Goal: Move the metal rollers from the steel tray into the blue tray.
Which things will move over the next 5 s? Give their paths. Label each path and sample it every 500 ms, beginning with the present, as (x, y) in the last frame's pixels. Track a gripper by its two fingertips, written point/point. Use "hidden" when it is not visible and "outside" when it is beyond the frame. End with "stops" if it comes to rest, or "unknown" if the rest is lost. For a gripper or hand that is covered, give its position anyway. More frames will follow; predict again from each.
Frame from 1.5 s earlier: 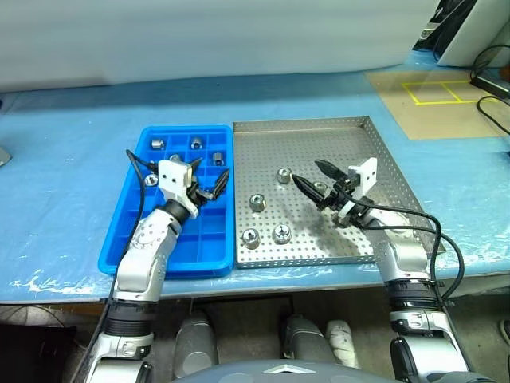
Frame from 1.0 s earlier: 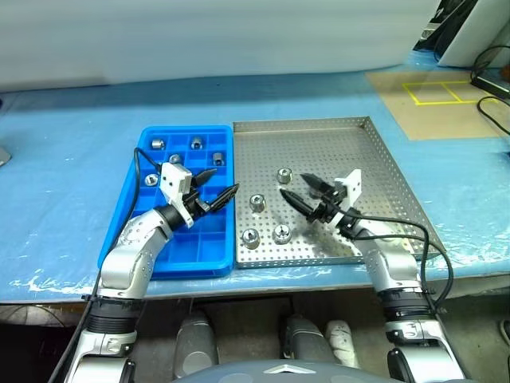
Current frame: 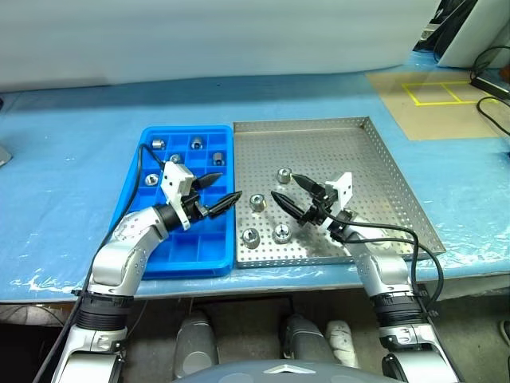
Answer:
metal roller: (257, 203) (257, 203) (256, 203) (251, 202) (248, 201) (246, 202) (245, 202) (252, 199) (213, 172) (155, 188) (145, 198)
metal roller: (250, 239) (250, 238) (250, 237) (245, 237) (242, 237) (241, 237) (240, 238) (243, 240) (246, 239) (258, 237) (256, 237)
metal roller: (281, 234) (281, 233) (280, 232) (276, 231) (273, 231) (271, 231) (271, 231) (274, 234) (277, 233) hidden hidden
metal roller: (284, 176) (283, 176) (282, 176) (277, 174) (273, 174) (271, 174) (271, 174) (274, 175) (280, 174) (296, 176) (294, 176)
metal roller: (317, 190) (317, 190) (316, 189) (310, 188) (307, 186) (305, 186) (304, 186) (308, 188) (314, 188) (330, 192) (327, 192)
left gripper: (222, 173)/(242, 191) (240, 169)/(251, 192) (257, 165)/(260, 193) (271, 193)/(265, 222) (256, 198)/(255, 216) (252, 199)/(250, 214) (252, 198)/(248, 212) (262, 192)/(256, 211) (219, 161)/(221, 181) (155, 180)/(168, 192) (145, 190)/(159, 202)
right gripper: (271, 191)/(292, 175) (277, 188)/(299, 173) (282, 185)/(306, 171) (288, 188)/(315, 175) (297, 189)/(324, 176) (297, 192)/(325, 177) (288, 194)/(316, 179) (254, 219)/(277, 196) (237, 227)/(255, 196) (220, 251)/(230, 207) (225, 243)/(236, 203)

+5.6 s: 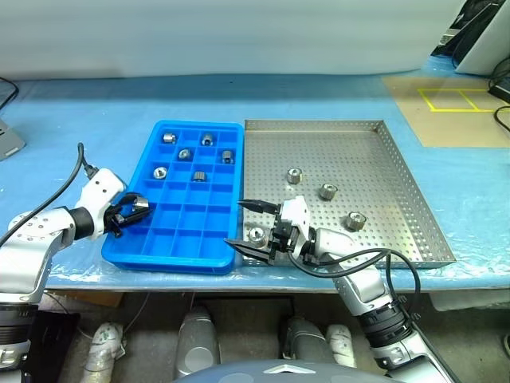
metal roller: (140, 204) (151, 209) hidden hidden hidden hidden hidden hidden hidden hidden hidden
metal roller: (257, 237) (257, 234) (253, 235) (249, 235) (247, 235) (244, 233) (246, 228) (253, 219) (260, 221) stops
metal roller: (294, 176) (296, 176) (288, 175) (283, 174) (280, 173) (275, 173) (273, 172) (274, 172) (283, 173) (285, 174) (281, 173)
metal roller: (328, 191) (329, 191) (321, 189) (317, 188) (313, 187) (308, 186) (306, 185) (307, 185) (317, 188) (319, 188) (315, 187)
left gripper: (139, 195)/(152, 210) (157, 159)/(178, 183) (225, 168)/(227, 196) (261, 199)/(249, 227) (258, 219)/(242, 241) (253, 224)/(243, 240) (254, 219)/(247, 233) (262, 201)/(256, 219) (265, 196)/(258, 220) (266, 203)/(259, 228) (264, 209)/(257, 231)
right gripper: (224, 240)/(237, 203) (226, 234)/(241, 198) (273, 192)/(294, 162) (306, 174)/(331, 149) (306, 190)/(330, 167) (305, 193)/(330, 170) (304, 196)/(329, 173) (299, 197)/(321, 173) (289, 188)/(306, 162) (289, 188)/(306, 164) (293, 190)/(312, 168)

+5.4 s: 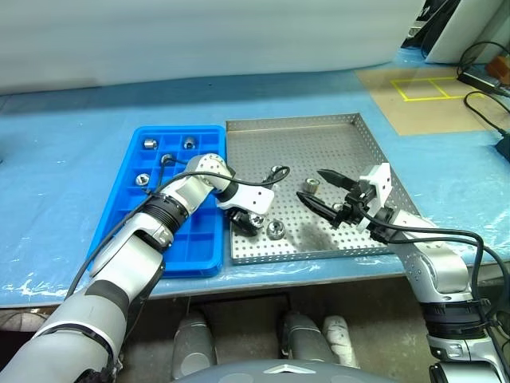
metal roller: hidden hidden hidden (134, 217) hidden hidden (148, 211) (137, 216) stops
metal roller: (256, 220) (257, 215) (253, 191) (203, 172) (179, 180) (177, 188) hidden hidden (160, 198) stops
metal roller: (276, 229) (276, 229) (278, 227) (282, 229) (291, 231) (293, 231) (290, 230) (281, 229) (278, 226) (280, 222) (268, 206)
metal roller: (277, 172) (278, 172) (282, 171) (286, 172) (298, 174) (300, 174) (296, 173) (286, 172) (281, 171) stops
left gripper: (261, 214)/(256, 234) (263, 211)/(258, 228) (260, 186)/(257, 202) (211, 162)/(212, 182) (178, 169)/(191, 185) (172, 177)/(187, 191) (235, 165)/(245, 193) (286, 198)/(287, 226) (289, 211)/(283, 238) (288, 215)/(285, 235) (276, 199)/(274, 219)
right gripper: (296, 192)/(317, 171) (295, 192)/(315, 170) (289, 192)/(307, 168) (269, 200)/(280, 170) (262, 193)/(271, 161) (263, 189)/(272, 158) (271, 183)/(284, 156) (291, 186)/(310, 164) (300, 193)/(321, 171) (302, 195)/(324, 173) (296, 193)/(316, 170)

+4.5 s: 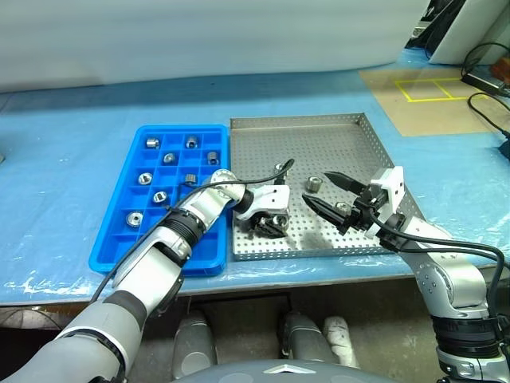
metal roller: (134, 219) (134, 219) hidden (143, 215) hidden (151, 209) (154, 208) (151, 210) hidden hidden hidden
metal roller: (160, 198) (160, 197) (161, 196) hidden (176, 191) (177, 191) (179, 190) hidden hidden (171, 192) (171, 192)
metal roller: (280, 222) (268, 206) (237, 185) (194, 193) (176, 204) (166, 225) (167, 234) (163, 238) stops
metal roller: (281, 171) (281, 171) (284, 171) (293, 173) (297, 173) (298, 174) (300, 174) (296, 173) (292, 172) stops
metal roller: (313, 184) (313, 184) (315, 185) hidden (332, 190) (333, 190) (334, 191) hidden (324, 190) hidden hidden
left gripper: (288, 215)/(285, 235) (276, 199)/(274, 219) (244, 175)/(244, 196) (198, 182)/(207, 201) (177, 193)/(191, 210) (169, 213)/(181, 232) (181, 195)/(194, 218) (221, 169)/(234, 194) (236, 177)/(250, 201) (241, 182)/(256, 206) (241, 184)/(255, 207)
right gripper: (302, 195)/(324, 173) (296, 193)/(316, 170) (280, 201)/(295, 173) (258, 224)/(264, 188) (256, 228)/(259, 191) (254, 225)/(259, 190) (256, 215)/(264, 183) (268, 180)/(284, 154) (271, 166)/(290, 148) (273, 173)/(293, 160) (276, 173)/(292, 164)

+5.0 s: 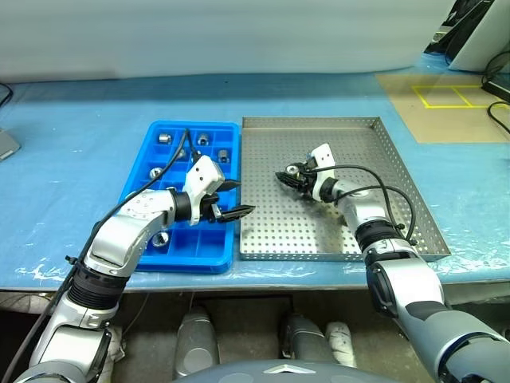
metal roller: hidden hidden hidden hidden (303, 194) (300, 196) (297, 197) (294, 200) (293, 202) (291, 203) (282, 197)
left gripper: (241, 184)/(255, 207) (230, 182)/(245, 205) (217, 180)/(232, 203) (223, 184)/(237, 207) (226, 184)/(240, 208) (228, 186)/(241, 209) (229, 186)/(242, 209) (230, 186)/(245, 210) (232, 185)/(246, 209) (234, 186)/(248, 210) (222, 185)/(235, 209)
right gripper: (276, 173)/(292, 164) (275, 170)/(290, 160) (273, 168)/(288, 155) (275, 170)/(296, 156) (273, 174)/(293, 159) (271, 177)/(291, 162) (270, 178)/(289, 162) (281, 182)/(298, 164) (272, 202)/(288, 182) (268, 214)/(281, 195) (266, 203)/(273, 191)

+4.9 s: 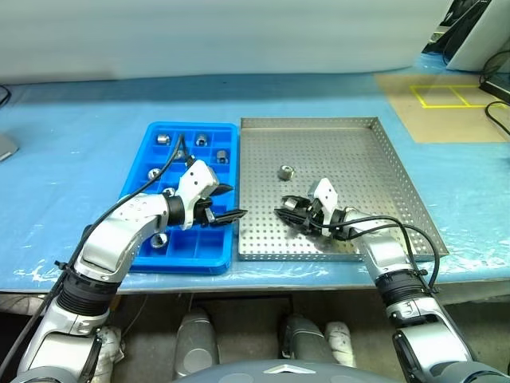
metal roller: hidden (141, 214) (148, 209) (150, 208) hidden hidden hidden hidden (147, 211) hidden hidden
metal roller: (168, 193) (168, 193) (175, 190) (177, 189) (185, 187) hidden hidden hidden (173, 191) (175, 190) (179, 188)
metal roller: (159, 241) (159, 241) (164, 237) (166, 235) (172, 231) (162, 237) (160, 238) (160, 238) (162, 238) (164, 237) (166, 238)
metal roller: (285, 173) hidden (293, 173) (294, 173) hidden (286, 171) (286, 172) (285, 173) (248, 176) (223, 183) (227, 196)
metal roller: (290, 204) (250, 170) (210, 183) (194, 206) (203, 210) hidden hidden hidden (192, 213) (193, 212) (199, 213)
left gripper: (234, 188)/(247, 211) (173, 175)/(189, 198) (160, 190)/(178, 211) (164, 195)/(181, 216) (191, 186)/(207, 208) (214, 181)/(230, 204) (221, 183)/(235, 206) (222, 185)/(236, 208) (192, 174)/(206, 197) (177, 175)/(194, 198) (191, 179)/(208, 204)
right gripper: (274, 210)/(282, 198) (232, 177)/(238, 163) (194, 193)/(200, 179) (179, 210)/(186, 188) (234, 188)/(240, 168) (258, 166)/(273, 153) (265, 168)/(283, 156) (268, 174)/(282, 164) (230, 181)/(237, 168) (204, 188)/(208, 173) (220, 180)/(225, 163)

